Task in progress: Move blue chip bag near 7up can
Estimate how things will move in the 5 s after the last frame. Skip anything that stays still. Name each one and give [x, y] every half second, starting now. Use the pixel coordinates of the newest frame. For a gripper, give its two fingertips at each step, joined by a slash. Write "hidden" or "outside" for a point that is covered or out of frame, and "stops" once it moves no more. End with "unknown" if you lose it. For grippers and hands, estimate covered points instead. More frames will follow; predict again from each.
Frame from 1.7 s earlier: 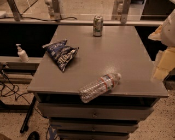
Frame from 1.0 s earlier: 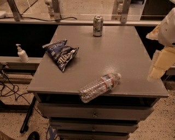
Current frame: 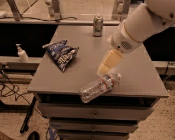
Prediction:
blue chip bag: [61, 54] [61, 54] [61, 54] [61, 54] [61, 54] [60, 54] [60, 54] [58, 54] [65, 52] [77, 49] [91, 48]
robot gripper: [100, 75]/[107, 40] [99, 73]/[107, 39] [95, 70]/[106, 37] [80, 63]/[95, 40] [67, 58]/[85, 43] [59, 56]/[77, 47] [56, 57]/[72, 51] [62, 56]/[67, 53] [71, 51]/[73, 49] [81, 45]/[83, 44] [95, 44]/[97, 43]

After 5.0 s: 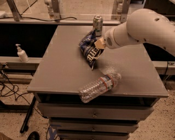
blue chip bag: [91, 48] [101, 48] [106, 45] [111, 39] [120, 31] [120, 30] [118, 30] [114, 33] [109, 34] [108, 35] [107, 36]
7up can: [98, 26] [98, 26] [98, 26] [98, 26] [98, 26] [98, 26] [98, 26] [97, 26] [95, 26] [94, 26] [93, 26]
robot gripper: [95, 44]/[97, 43] [104, 44]/[106, 43] [109, 41]/[111, 39] [114, 35]/[116, 34] [122, 28]/[124, 27] [122, 26]/[124, 25] [120, 27]/[122, 26] [117, 28]/[119, 27] [113, 30]/[115, 29] [111, 31]/[114, 29] [107, 34]/[113, 29]

